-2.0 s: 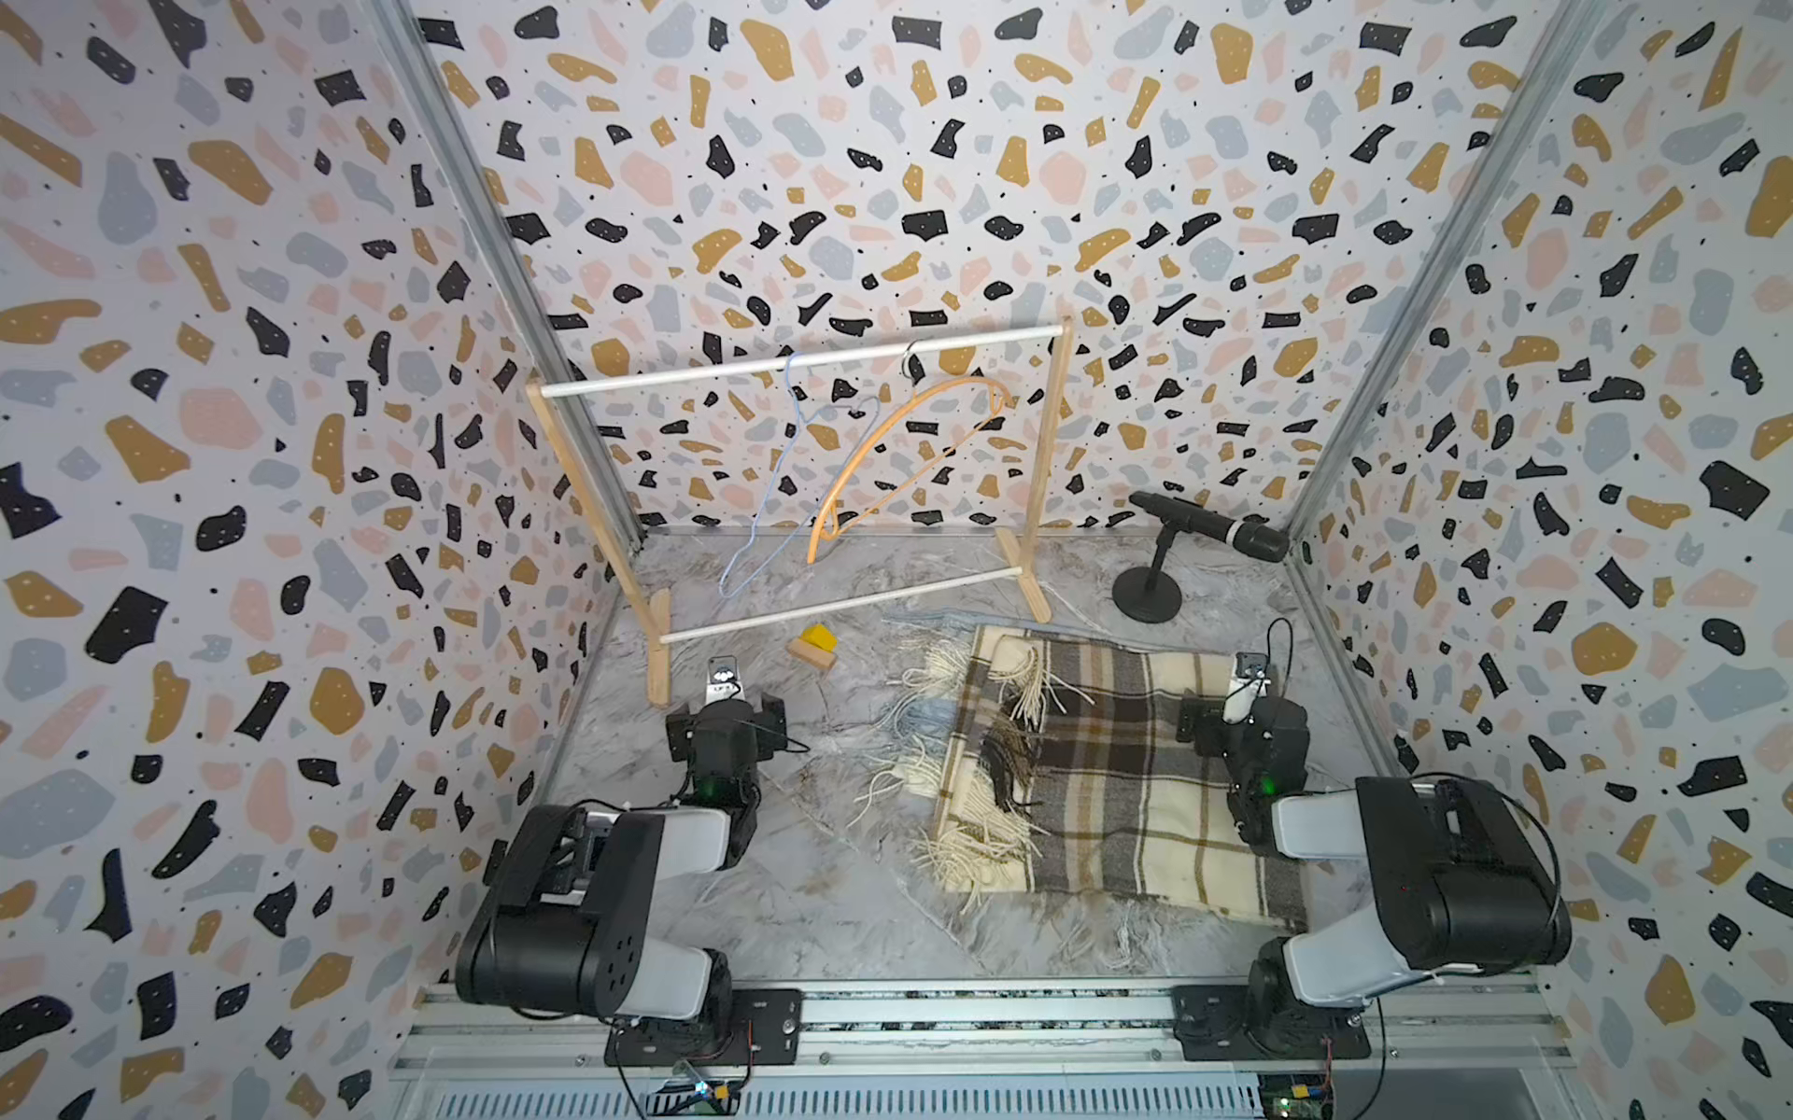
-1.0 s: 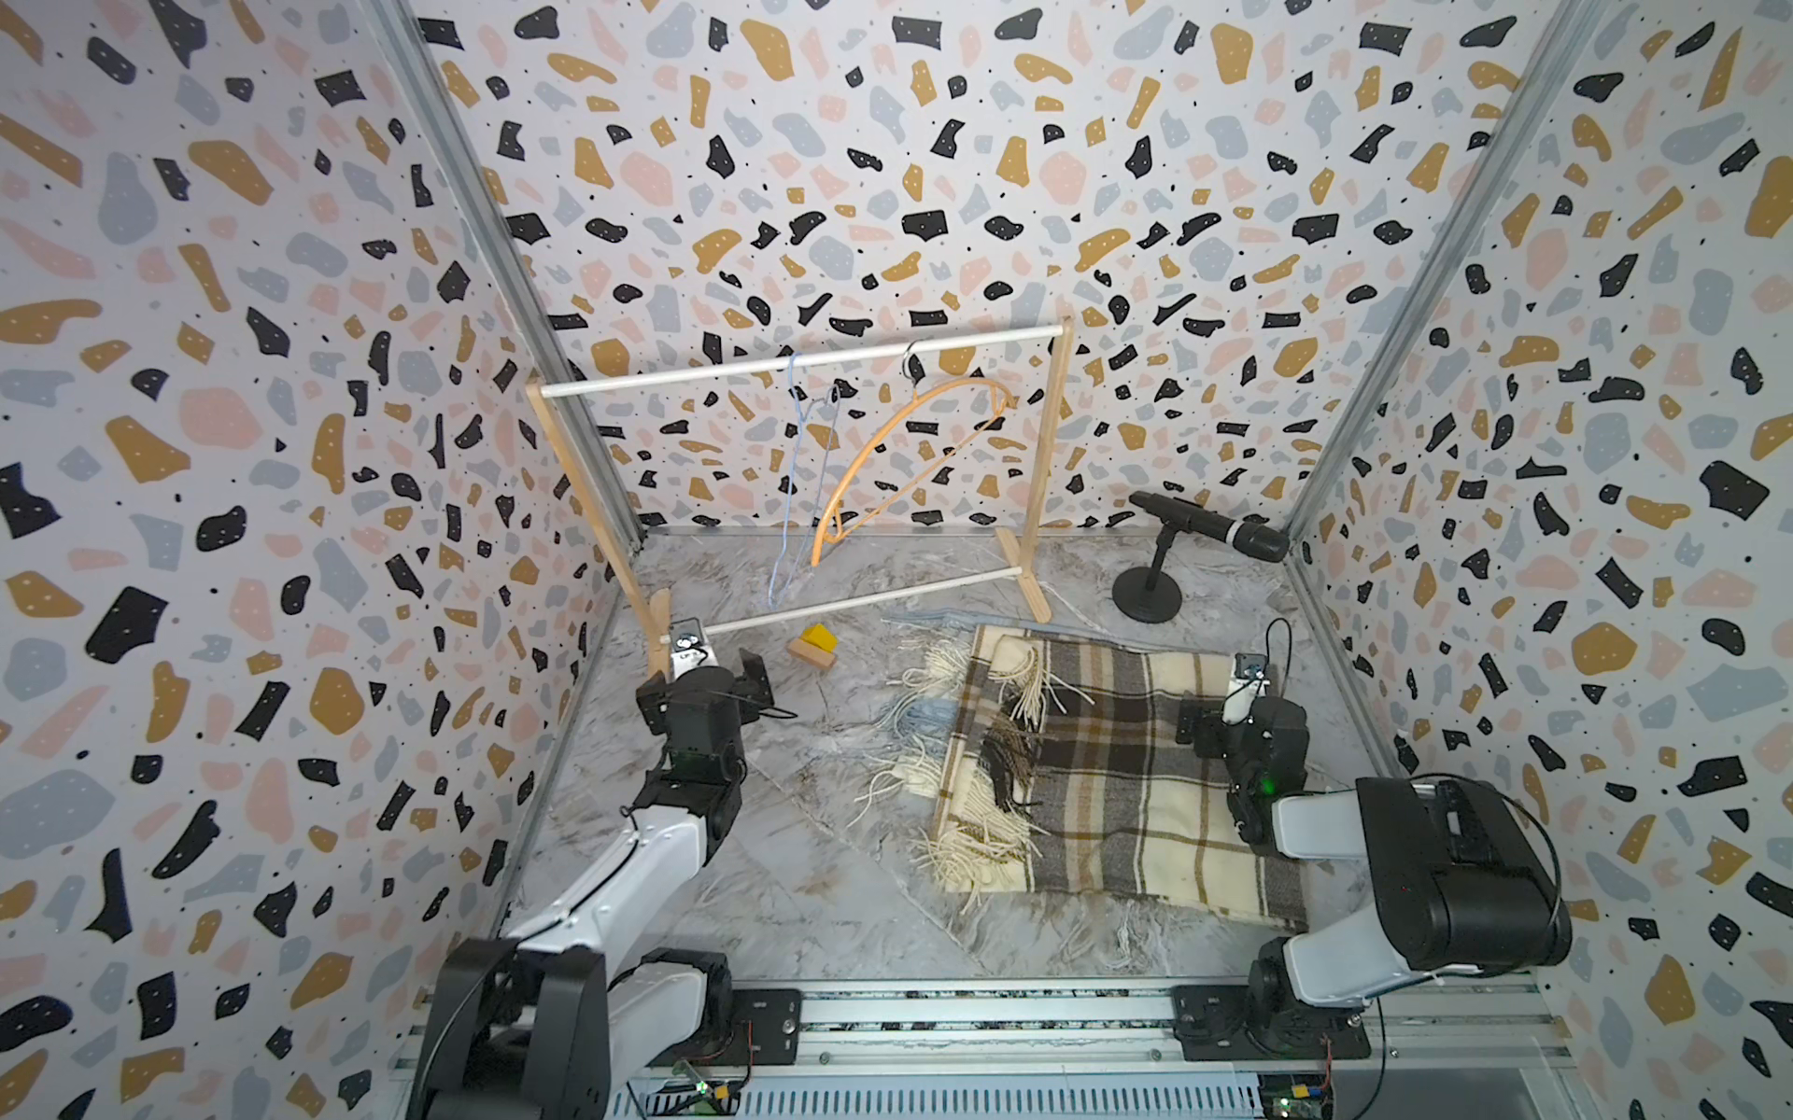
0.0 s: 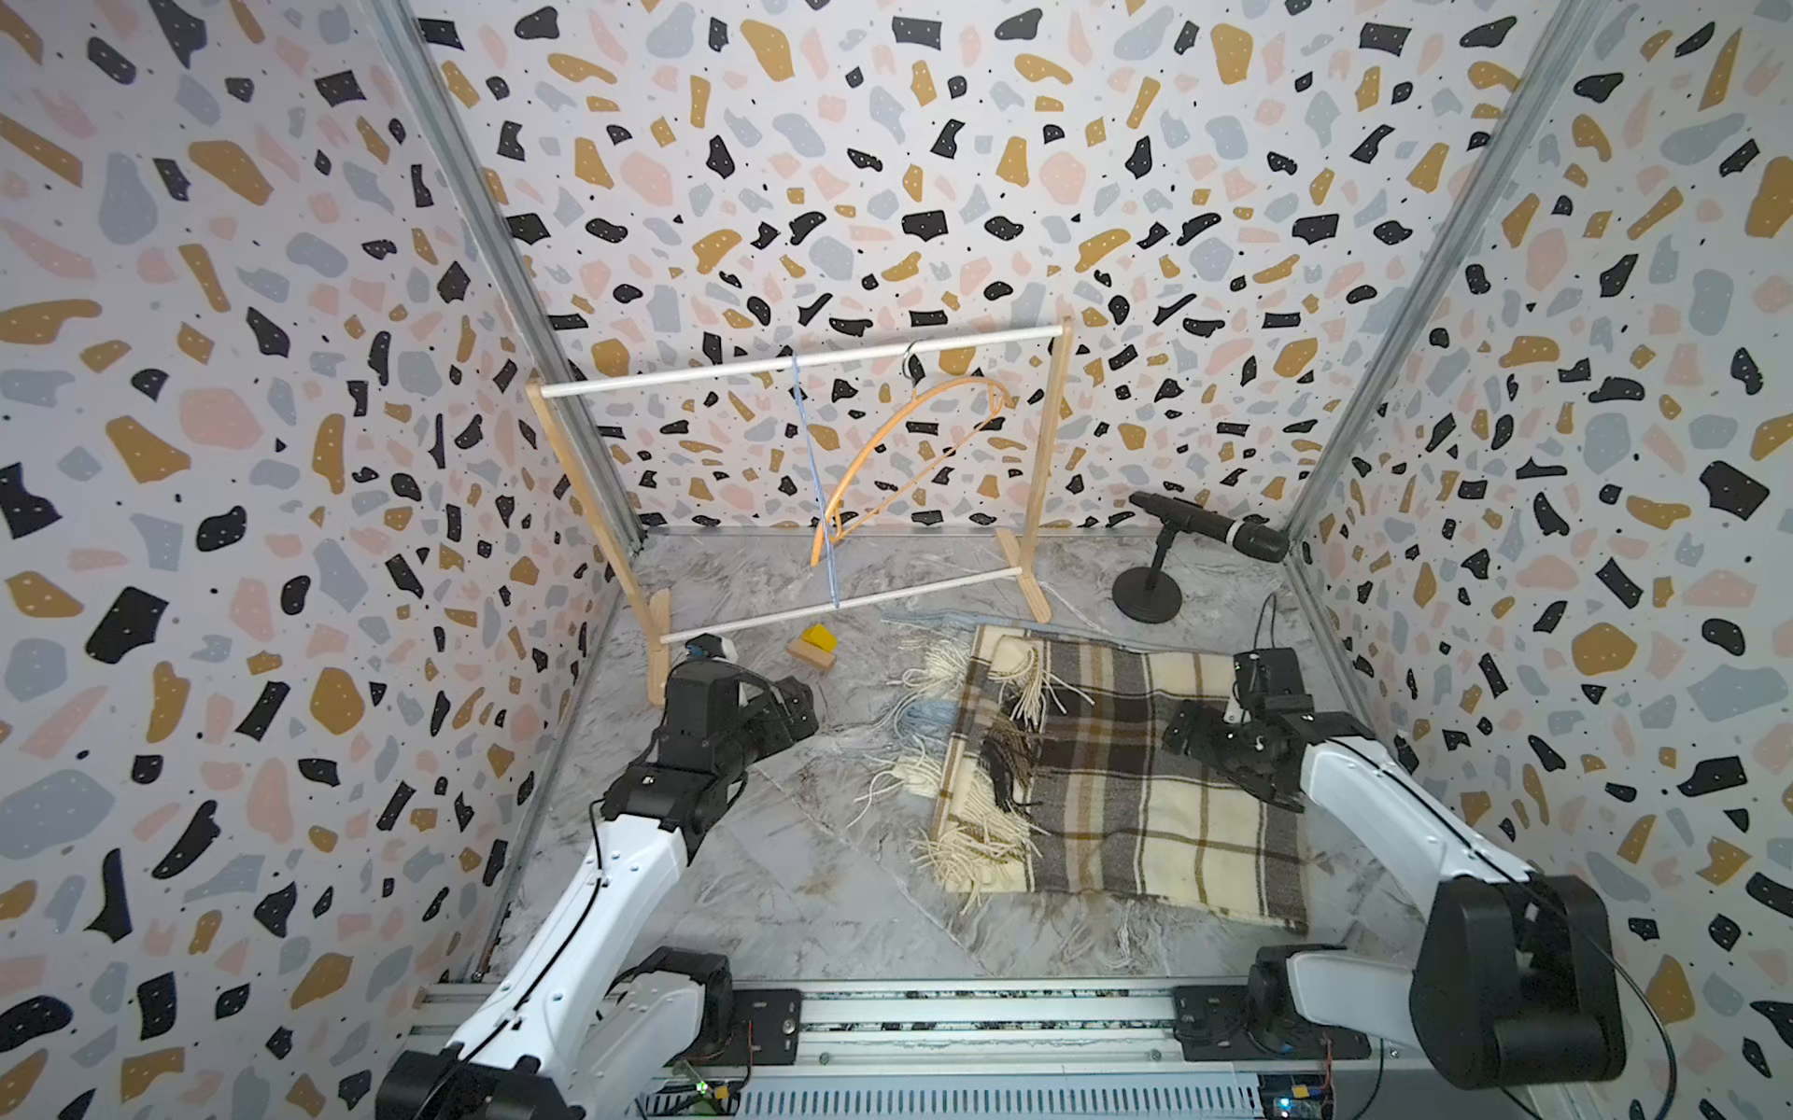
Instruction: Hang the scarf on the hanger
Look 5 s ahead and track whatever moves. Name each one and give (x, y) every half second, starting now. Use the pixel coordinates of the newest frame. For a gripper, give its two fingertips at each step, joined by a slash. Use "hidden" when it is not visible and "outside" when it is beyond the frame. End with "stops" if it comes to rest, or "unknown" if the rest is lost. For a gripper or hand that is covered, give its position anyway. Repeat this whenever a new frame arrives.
light blue wire hanger: (815, 496) (818, 496) (818, 496) (816, 496) (815, 496) (816, 496) (815, 496) (809, 496) (795, 501) (778, 511) (754, 583)
brown plaid scarf: (1112, 770) (1098, 764) (1039, 759) (1007, 756) stops
light blue plaid scarf: (1079, 736) (1067, 734) (1013, 729) (981, 726) stops
left gripper: (784, 689)/(812, 722) (787, 697)/(812, 734) (777, 650)/(800, 694) (776, 620)/(796, 669) (786, 514)/(803, 567) (807, 431)/(819, 481) (816, 433)/(824, 478) (818, 457)/(823, 501) (812, 463)/(815, 505) (795, 484)/(798, 521) (766, 592)/(769, 614)
right gripper: (1177, 711)/(1177, 750) (1129, 722)/(1129, 759) (1067, 727)/(1070, 764) (1032, 730)/(1035, 767) (1043, 717)/(1047, 757) (1066, 703)/(1072, 748) (1074, 712)/(1079, 757) (1076, 714)/(1081, 759) (1077, 714)/(1082, 758) (1081, 711)/(1086, 756) (1128, 684)/(1126, 729)

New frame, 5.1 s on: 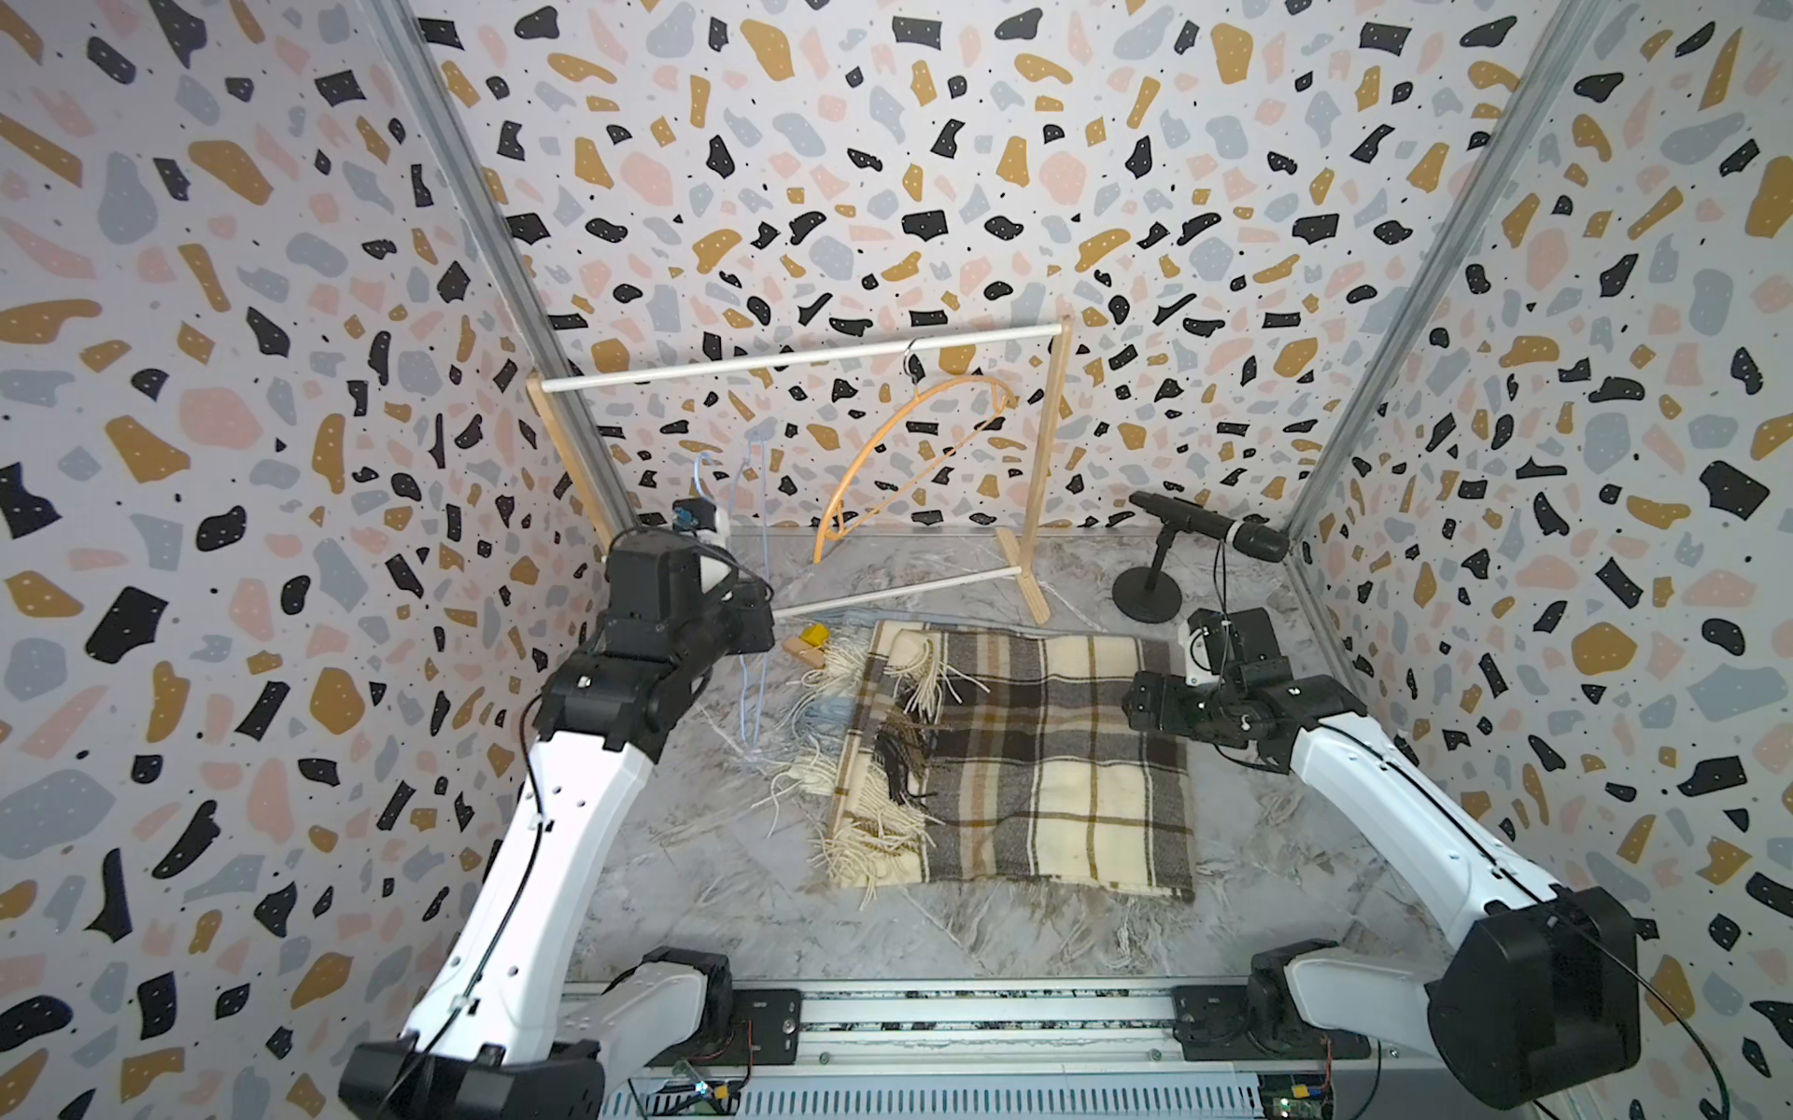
light blue wire hanger: (751, 594) (782, 720) (922, 739) (969, 728) (995, 734) stops
left gripper: (762, 608)/(765, 627) (798, 717)/(798, 734) (913, 762)/(913, 778) (964, 762)/(964, 776) (992, 767)/(992, 781) stops
right gripper: (1135, 680)/(1132, 725) (1182, 703)/(1179, 748) (1174, 714)/(1177, 756) (1179, 722)/(1182, 756) (1168, 736)/(1171, 750) (1142, 734)/(1145, 745) (1030, 728)/(1033, 740) (992, 722)/(995, 734) (1012, 717)/(1014, 728) (1045, 742)/(1048, 753) (1012, 741)/(1014, 752)

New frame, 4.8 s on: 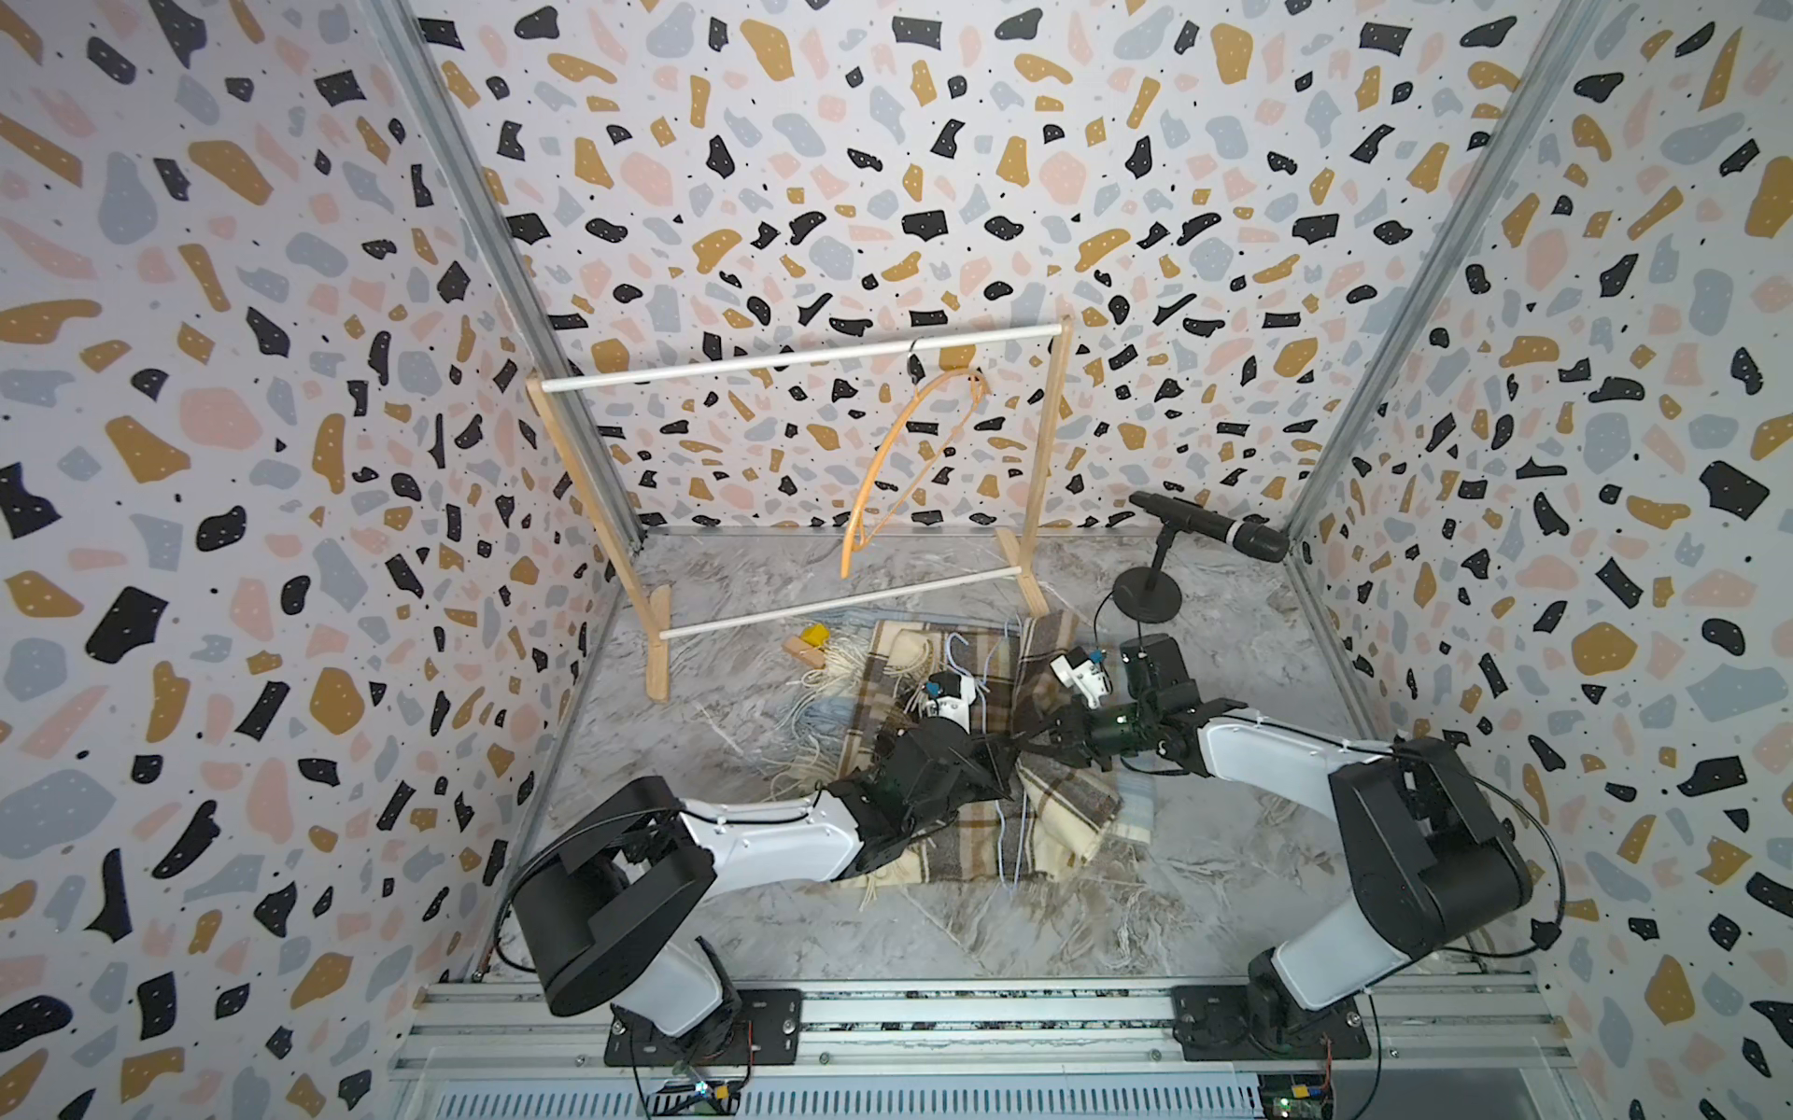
left gripper: (1000, 773)/(1000, 787) (999, 772)/(999, 787) (989, 758)/(988, 783) (977, 744)/(974, 778) (969, 739)/(966, 776) stops
right gripper: (1020, 739)/(1023, 750) (998, 746)/(1001, 757) (1008, 759)/(1011, 770) (1014, 767)/(1017, 778) (996, 760)/(999, 771) (976, 755)/(979, 767) (978, 740)/(987, 761) (978, 669)/(1000, 711) (969, 669)/(991, 708) (960, 669)/(982, 705) (954, 669)/(975, 700)

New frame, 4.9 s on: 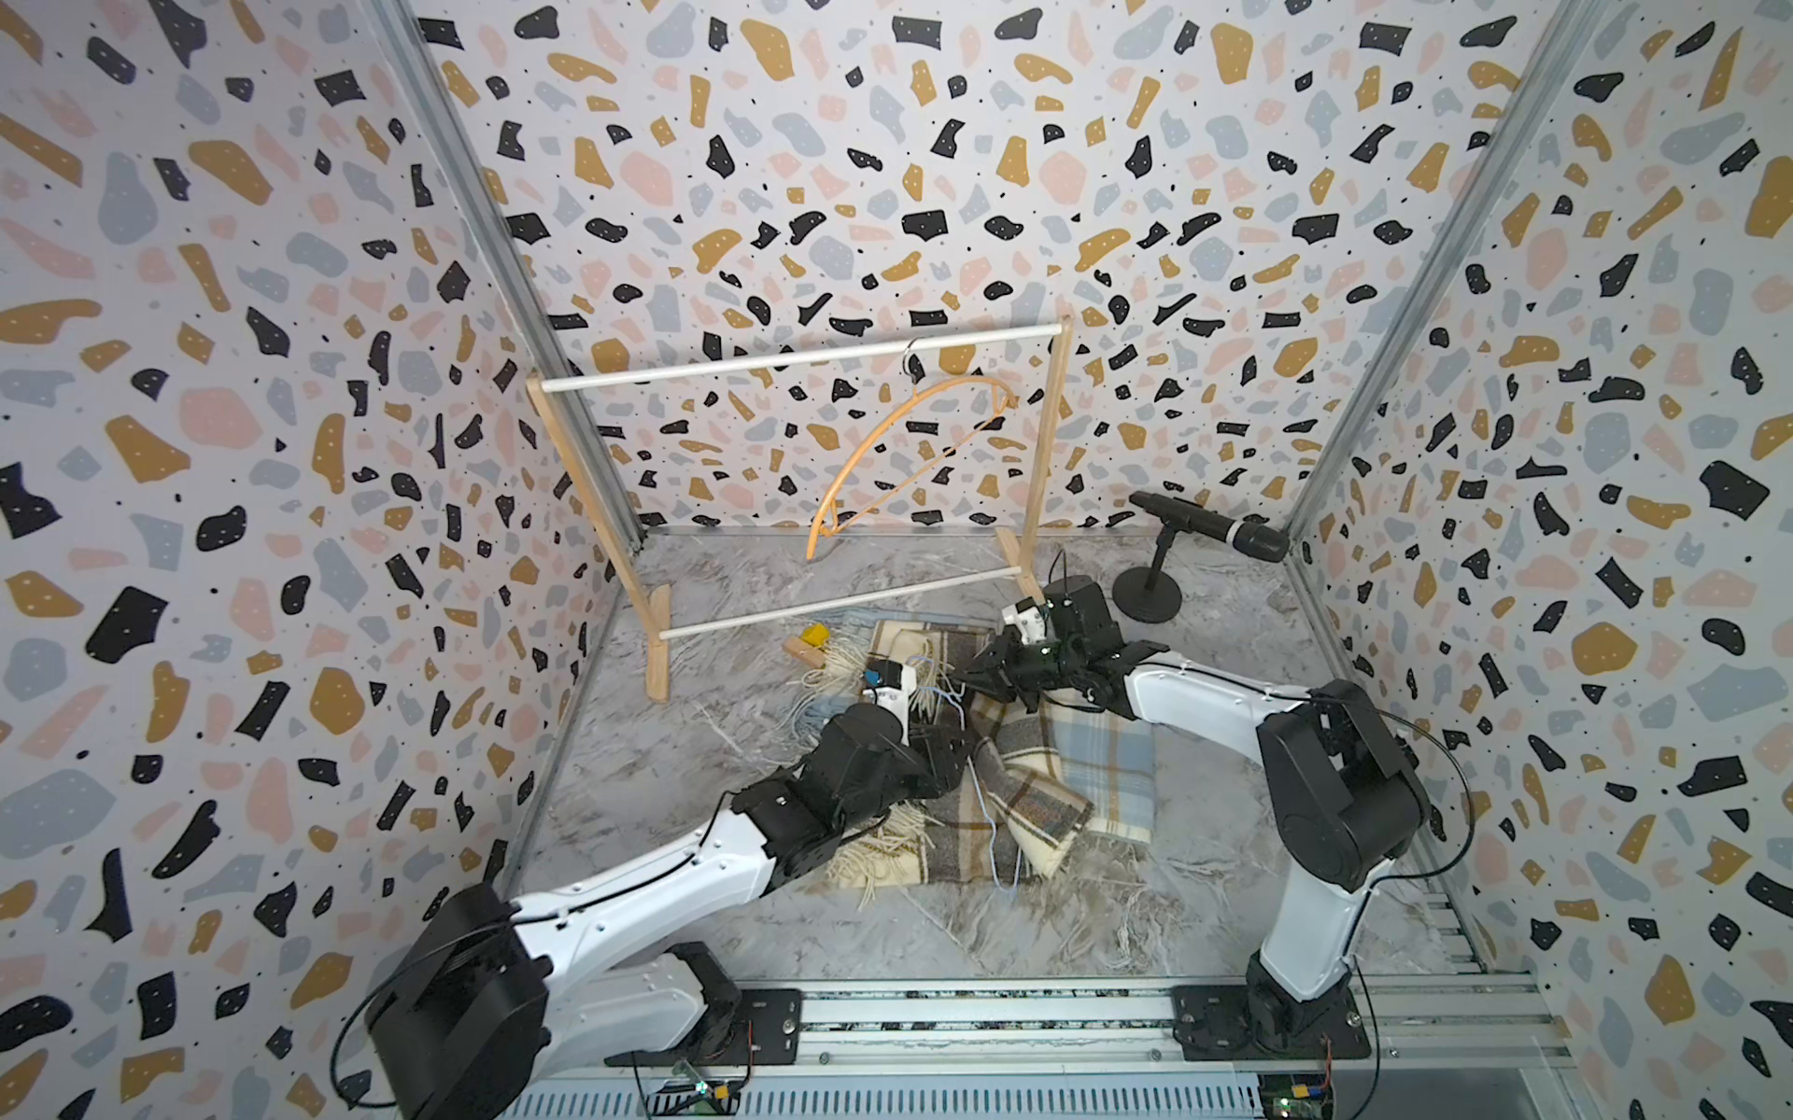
light blue wire hanger: (986, 750) (991, 750) (995, 750) (992, 749) (985, 742) (973, 740) (983, 757) (990, 771) (1007, 774) (1026, 774) (1037, 765)
brown plaid scarf: (952, 756) (952, 756) (952, 756) (951, 756) (940, 755) (921, 745) (914, 742) (903, 738) (908, 743) (915, 751) (922, 753)
left gripper: (964, 739)/(958, 781) (968, 736)/(960, 773) (975, 734)/(964, 766) (978, 731)/(969, 755) (957, 719)/(955, 733) (871, 707)/(871, 718) (863, 686)/(863, 697) (846, 666)/(846, 678) (828, 689)/(828, 700) (824, 709)/(824, 725) (820, 698)/(816, 729)
right gripper: (952, 669)/(975, 703) (962, 666)/(978, 690) (969, 664)/(979, 679) (972, 657)/(978, 669) (976, 645)/(979, 656) (989, 662)/(992, 673) (992, 680)/(995, 691) (997, 694)/(1000, 706) (1012, 693)/(1015, 704) (1023, 688)/(1026, 700) (1031, 679)/(1034, 690)

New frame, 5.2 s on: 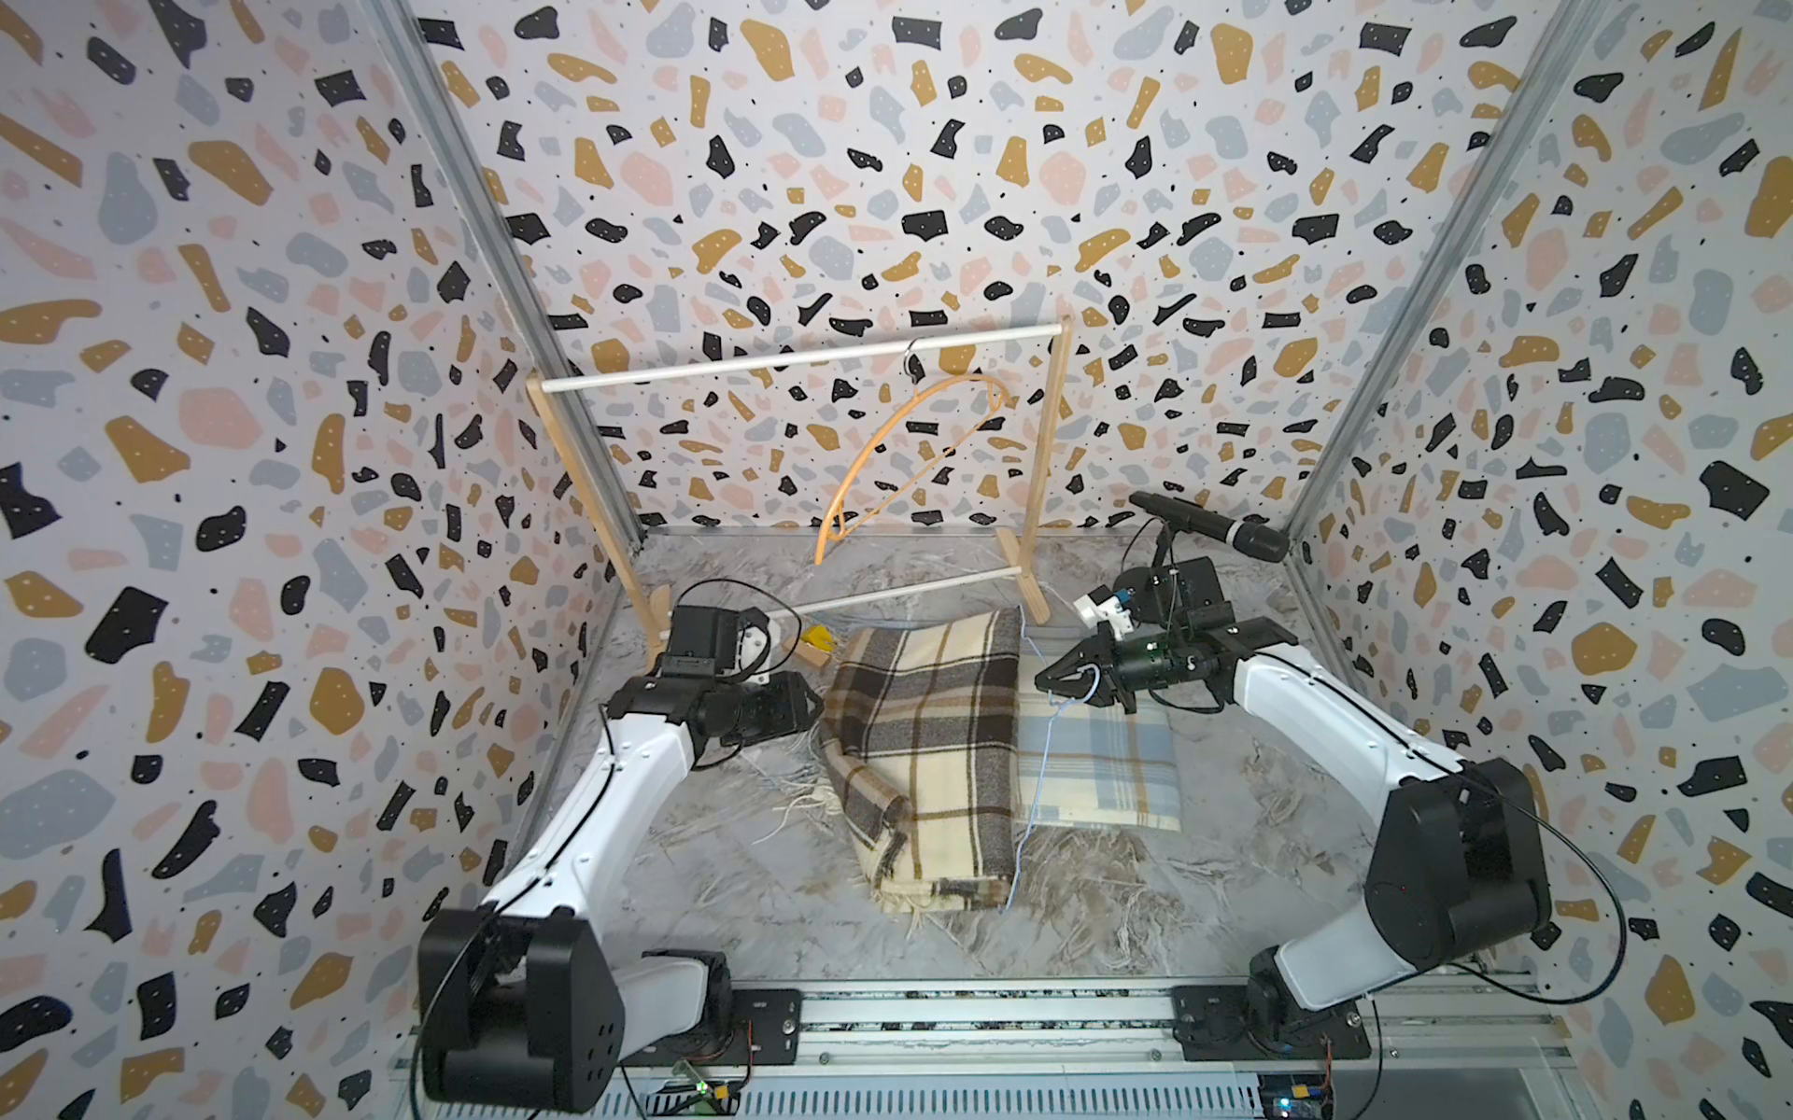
light blue wire hanger: (1039, 762) (1037, 762) (1027, 755) (1018, 748) (920, 705) (828, 648) (773, 615) (761, 610) (756, 605) stops
brown plaid scarf: (924, 753) (927, 756) (927, 760) (927, 764) (884, 750) (839, 719) (797, 686) (812, 675) (791, 677) stops
curved wooden hanger: (905, 448) (905, 448) (905, 448) (905, 448) (901, 448) (882, 446) (855, 439) stops
left gripper: (818, 692)/(812, 728) (1003, 748)/(975, 781) (1019, 748)/(1001, 770) (1035, 748)/(1026, 760) (941, 697)/(935, 708) (857, 640)/(852, 651) (804, 609)/(798, 621) (789, 604)/(783, 616) (781, 602)/(775, 613) stops
right gripper: (1034, 675)/(1037, 686) (1034, 672)/(1037, 683) (1032, 658)/(1041, 676) (1031, 645)/(1045, 670) (1070, 605)/(1089, 642) (1081, 631)/(1112, 661) (1016, 705)/(992, 737) (885, 807)/(869, 841) (844, 779)/(837, 801) (844, 798)/(829, 834) (820, 791)/(815, 808)

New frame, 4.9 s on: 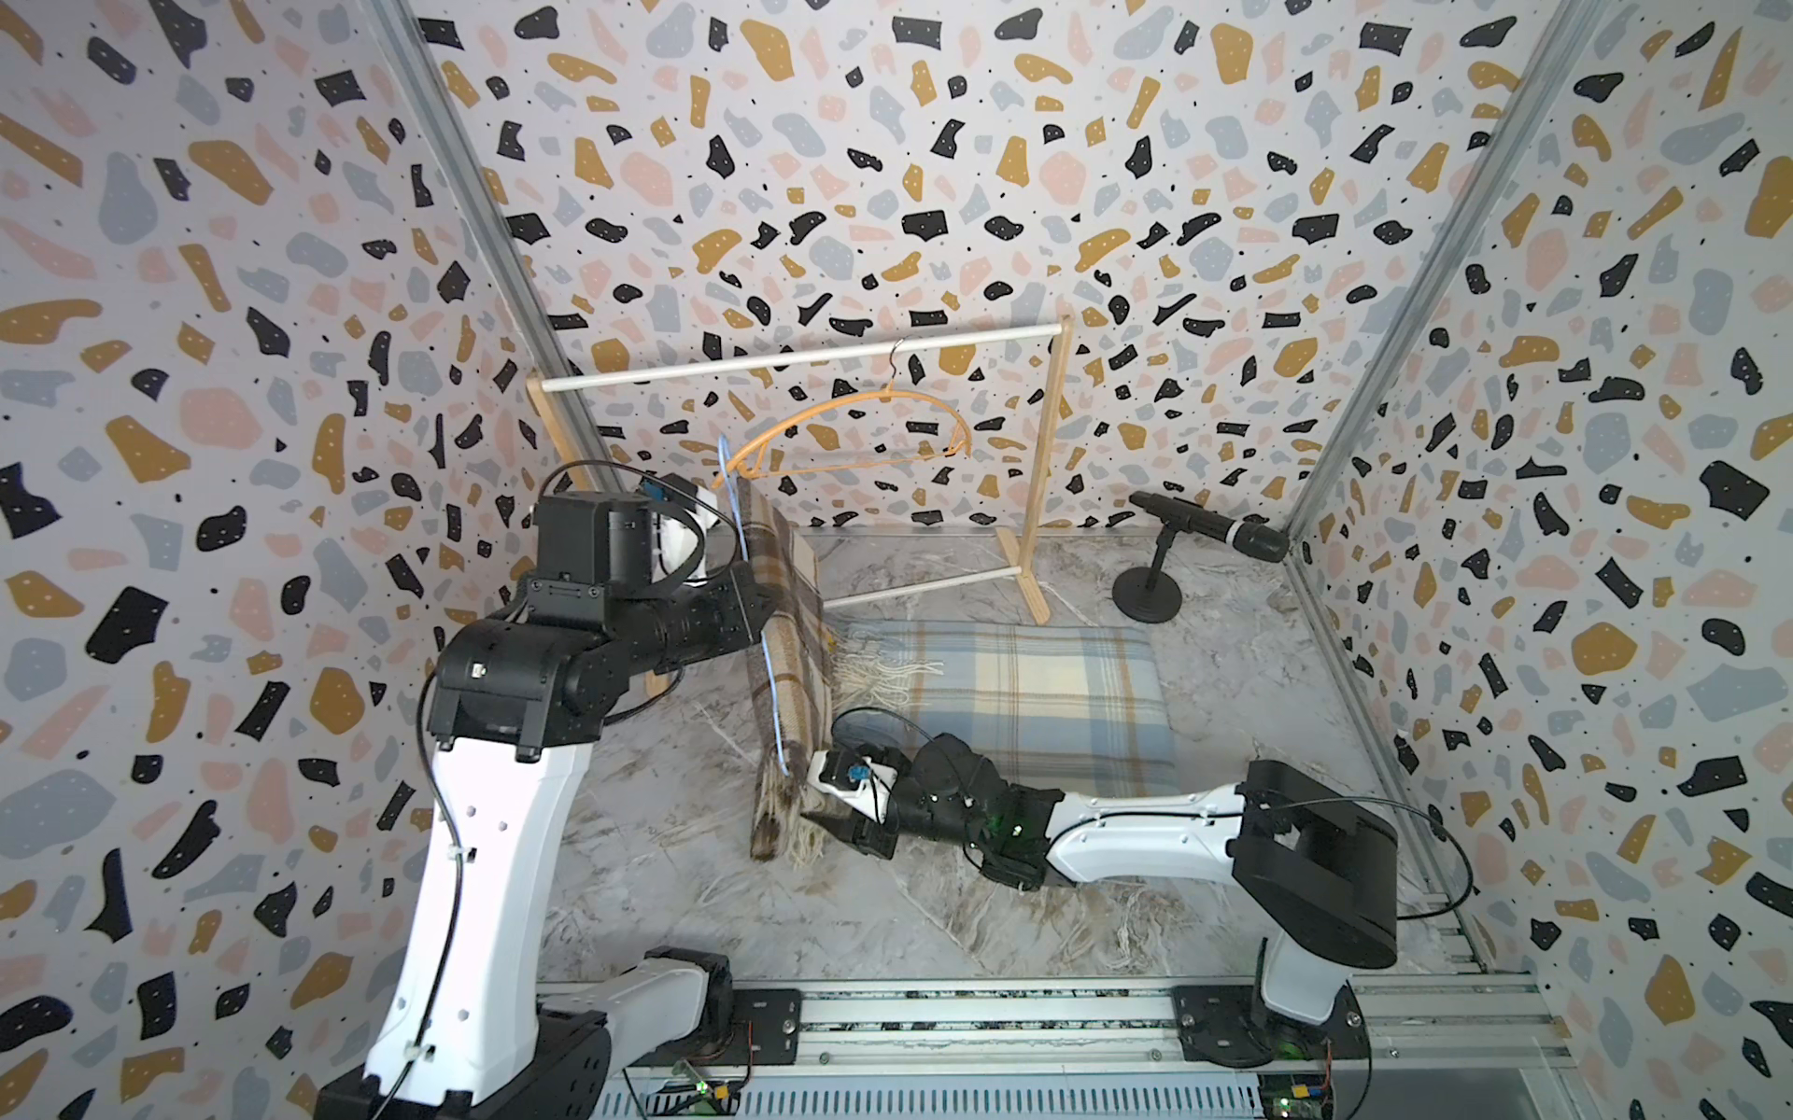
light blue wire hanger: (748, 605) (740, 605) (740, 608) (741, 653) (738, 671) (704, 591) (681, 513) (653, 517) (645, 518) (651, 500) (656, 490)
brown plaid scarf: (790, 672) (815, 666) (818, 669) (794, 718) (777, 745) (746, 679) (724, 616) (718, 616) (713, 616) (705, 605) (703, 591)
curved wooden hanger: (852, 431) (849, 428) (857, 431) (870, 440) (886, 450) stops
left gripper: (770, 602)/(765, 613) (759, 605)/(756, 616) (754, 605)/(751, 616) (757, 650)/(754, 661) (755, 667)/(752, 678) (719, 584)/(717, 595) (689, 491)/(686, 502) (659, 495)/(656, 506) (648, 502)/(646, 514) (656, 484)/(653, 495) (661, 470)/(658, 482)
right gripper: (812, 798)/(807, 815) (869, 748)/(869, 762) (883, 750)/(883, 764) (905, 731)/(911, 775) (927, 720)/(932, 781) (965, 708)/(962, 769) (994, 717)/(989, 778) stops

